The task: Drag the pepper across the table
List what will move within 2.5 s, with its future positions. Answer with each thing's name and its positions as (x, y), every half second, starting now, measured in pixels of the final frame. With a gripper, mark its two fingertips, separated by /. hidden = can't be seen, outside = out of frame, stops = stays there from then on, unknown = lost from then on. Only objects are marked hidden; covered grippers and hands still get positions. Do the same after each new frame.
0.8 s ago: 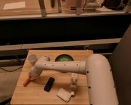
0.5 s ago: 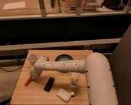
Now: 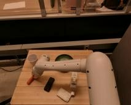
red pepper: (31, 80) (33, 79) (34, 78) (36, 77) (38, 76) (38, 75)
robot's right gripper: (33, 77)/(33, 77) (35, 76)/(35, 76) (37, 75)/(36, 75) (39, 74)/(38, 73) (40, 73)/(39, 73) (41, 73)/(40, 72)

